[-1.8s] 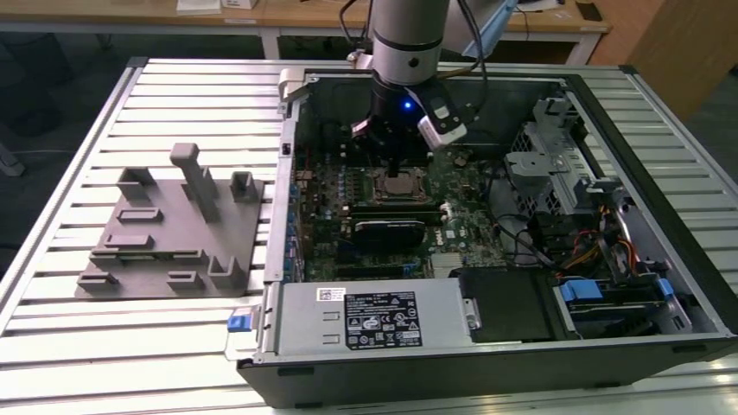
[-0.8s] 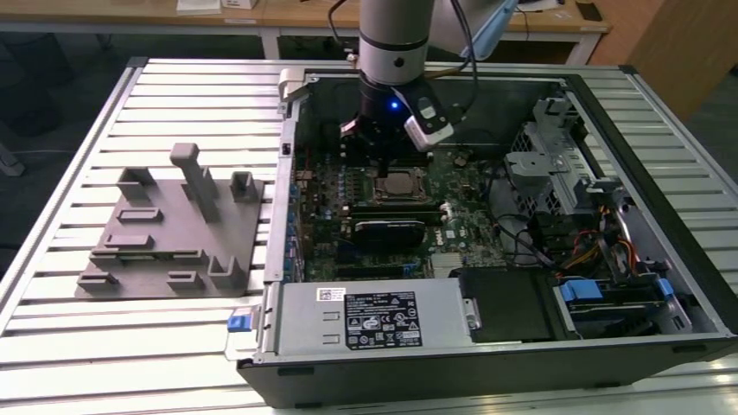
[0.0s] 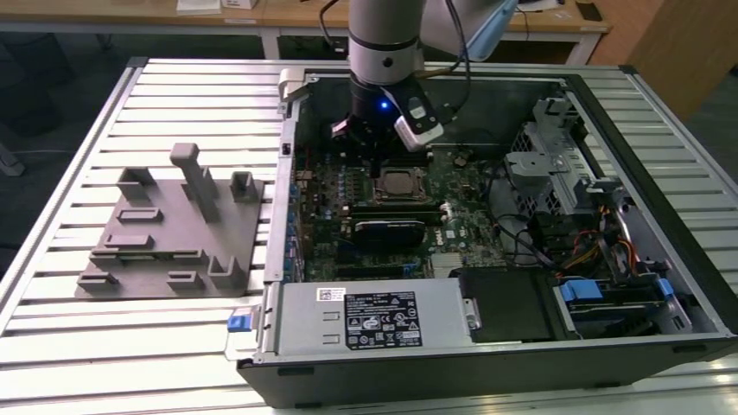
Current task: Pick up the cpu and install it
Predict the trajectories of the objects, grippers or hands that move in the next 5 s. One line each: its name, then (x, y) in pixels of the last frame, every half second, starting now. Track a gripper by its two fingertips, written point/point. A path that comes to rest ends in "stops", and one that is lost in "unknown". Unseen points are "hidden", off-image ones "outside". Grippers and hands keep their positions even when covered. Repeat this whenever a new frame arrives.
gripper: (374, 180)/(374, 180) (370, 180)/(369, 180) (369, 178)/(369, 178) (370, 175)/(369, 175) (367, 175)/(367, 175) (364, 172)/(363, 172) (361, 167)/(361, 167) (359, 163)/(359, 163) (357, 157)/(357, 157) stops

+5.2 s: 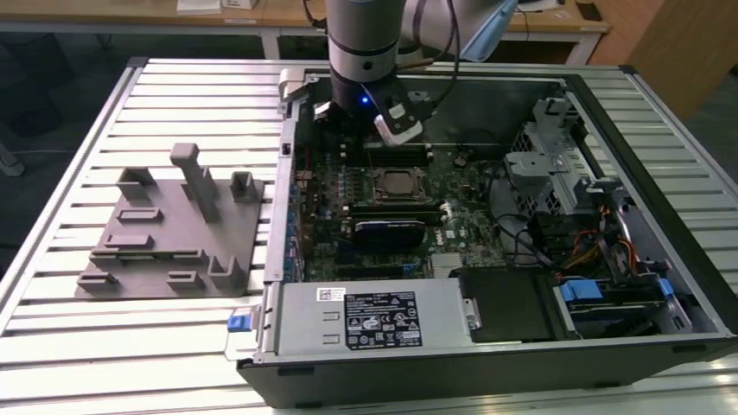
metal CPU socket lever: (369, 156) (373, 154) (376, 153) (385, 156) (393, 159) stops
gripper: (357, 152)/(357, 152) (364, 152)/(363, 152) (368, 152)/(368, 152) (373, 153)/(373, 153) (374, 154)/(373, 154) (374, 155)/(374, 155) (376, 158)/(376, 158) (378, 159)/(377, 159) (380, 160)/(380, 160) (384, 160)/(383, 160) (388, 161)/(387, 161)

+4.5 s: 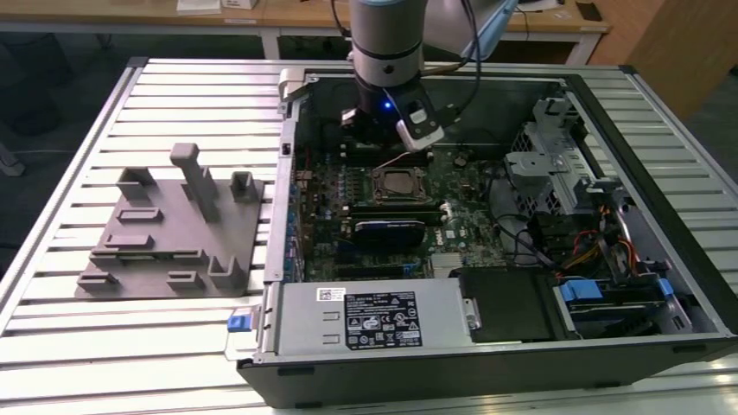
gripper: (384, 160)/(383, 160) (388, 161)/(387, 161) (392, 162)/(391, 162) (396, 163)/(396, 163) stops

